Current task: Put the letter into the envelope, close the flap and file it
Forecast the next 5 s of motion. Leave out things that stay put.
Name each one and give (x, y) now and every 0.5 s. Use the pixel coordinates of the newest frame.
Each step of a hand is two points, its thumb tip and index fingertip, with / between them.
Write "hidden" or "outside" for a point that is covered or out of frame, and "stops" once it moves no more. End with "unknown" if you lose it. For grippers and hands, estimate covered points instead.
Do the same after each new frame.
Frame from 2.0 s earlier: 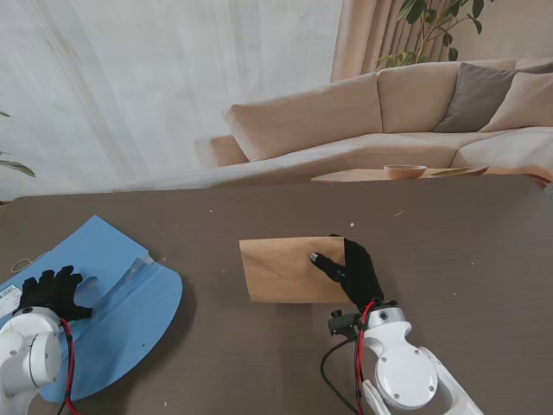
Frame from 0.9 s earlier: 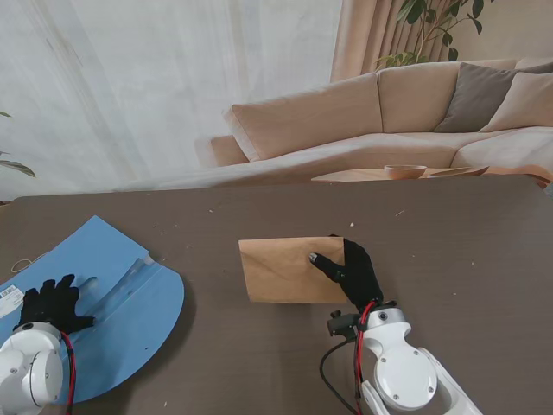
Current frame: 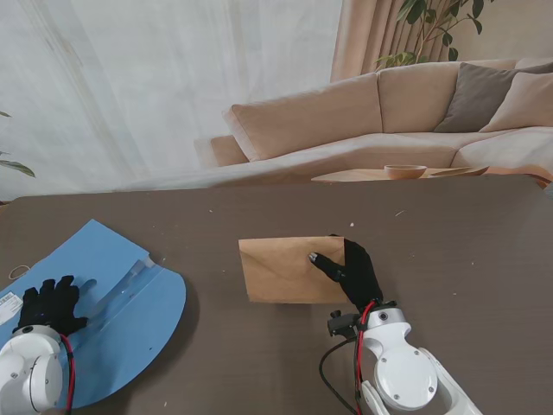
brown paper letter: (295, 270) (293, 270) (276, 271) (246, 266) (220, 263) (204, 262) (197, 262) (192, 263) (191, 264) (189, 263) (185, 263)
blue file folder: (84, 312) (89, 315) (113, 317) (137, 317) (161, 315) (173, 315) stops
left robot hand: (86, 321)/(72, 278) (89, 313)/(73, 272) (105, 304)/(91, 281) (127, 296)/(113, 274) (144, 282)/(132, 266) (154, 274)/(142, 262) (156, 270)/(147, 260) (156, 268)/(151, 258) (155, 266)/(153, 256) stops
right robot hand: (311, 257)/(331, 236) (309, 257)/(329, 235) (293, 259)/(311, 237) (262, 255)/(270, 236) (238, 254)/(239, 237) (222, 253)/(220, 241) (214, 252)/(211, 243) (208, 254)/(205, 245) (206, 254)/(203, 246) (205, 254)/(202, 246) (201, 254)/(195, 249)

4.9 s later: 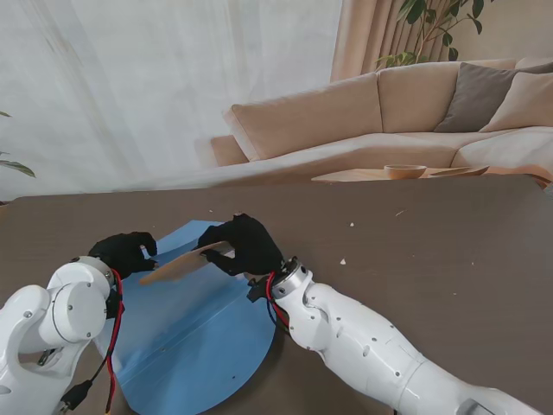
brown paper letter: (186, 262) (181, 266) (175, 269) (164, 271) (162, 271) (162, 270) (161, 269) (160, 268) (159, 267) (161, 267) (168, 277)
right robot hand: (201, 253)/(196, 247) (197, 256)/(189, 255) (189, 260)/(180, 258) (178, 267)/(168, 264) (182, 271)/(173, 259) (187, 268)/(178, 260) (179, 273)/(167, 261) (175, 283)/(163, 273) (174, 290)/(165, 286) (168, 283)/(162, 274) (167, 278)/(162, 271)

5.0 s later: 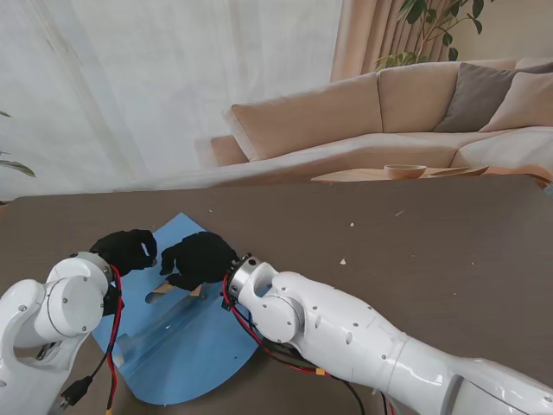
brown paper letter: (168, 277) (168, 277) (168, 277) (168, 277) (168, 277) (181, 276) (192, 276) (204, 281) (217, 287) (235, 292) hidden
blue file folder: (172, 308) (172, 308) (172, 308) (172, 308) (170, 304) (173, 297) (178, 294) (192, 300) (212, 303) (232, 303) (237, 303)
left robot hand: (156, 262)/(154, 255) (162, 273)/(162, 260) (152, 309)/(158, 286) (150, 315)/(157, 291) (152, 316)/(159, 293) (136, 299)/(137, 273) (128, 293)/(123, 270) (137, 309)/(133, 296) (155, 327)/(151, 311) (172, 341)/(172, 327) (180, 336)/(182, 320)
right robot hand: (167, 278)/(162, 271) (199, 277)/(191, 264) (242, 313)/(213, 302) (264, 360)/(219, 332) (253, 338)/(226, 330) (255, 300)/(236, 302) (257, 273)/(243, 280) (255, 261)/(238, 260) (247, 251)/(245, 210) (254, 267)/(259, 259) (247, 289)/(246, 283)

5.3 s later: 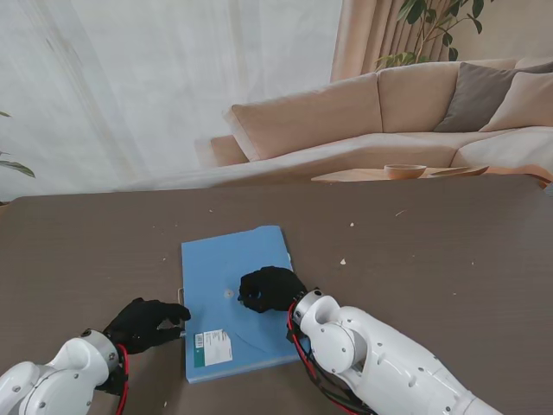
left robot hand: (184, 333)/(188, 316) (188, 330)/(196, 314) (163, 327)/(159, 309) (172, 343)/(170, 320) (172, 348)/(173, 322) (169, 341)/(172, 324) (170, 341)/(171, 323) (173, 338)/(172, 318) (182, 328)/(180, 307) (180, 326)/(171, 315) (181, 337)/(171, 323)
right robot hand: (243, 302)/(239, 297) (246, 301)/(237, 296) (249, 300)/(239, 293) (249, 299)/(239, 292) (250, 298)/(239, 292) (251, 297)/(239, 291) stops

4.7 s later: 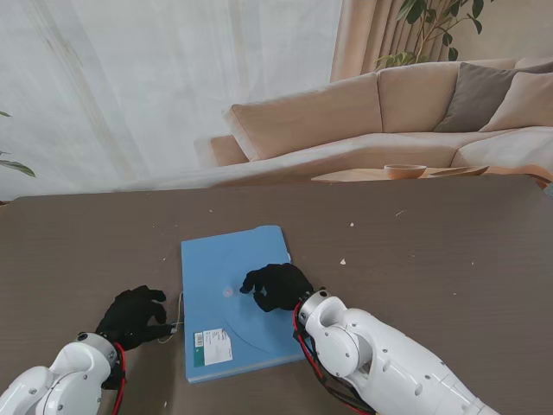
left robot hand: (175, 329)/(163, 319) (185, 345)/(177, 326) (180, 350)/(177, 327) (180, 345)/(175, 327) (185, 332)/(180, 317) (194, 322)/(189, 311) (211, 314)/(206, 303) (219, 309)/(213, 298) (219, 309)/(213, 298) (219, 306)/(215, 296) (221, 300)/(218, 291)
right robot hand: (255, 296)/(241, 290) (254, 295)/(240, 290) (254, 295)/(240, 290) (254, 295)/(239, 290) (255, 297)/(240, 292) (254, 301)/(240, 300) (257, 298)/(242, 297) (265, 294)/(249, 286) (270, 299)/(256, 280) (267, 303)/(255, 282) (261, 305)/(249, 289)

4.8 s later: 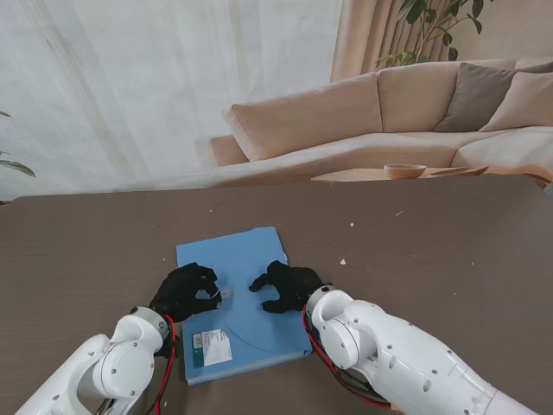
left robot hand: (220, 303)/(216, 293) (223, 296)/(221, 289) (224, 294)/(222, 286) (226, 297)/(219, 285) (229, 296)/(221, 284) (231, 297)/(225, 284) (233, 297)/(227, 283) (237, 297)/(227, 281) (239, 298)/(229, 280) (240, 301)/(233, 275) (241, 305)/(236, 273)

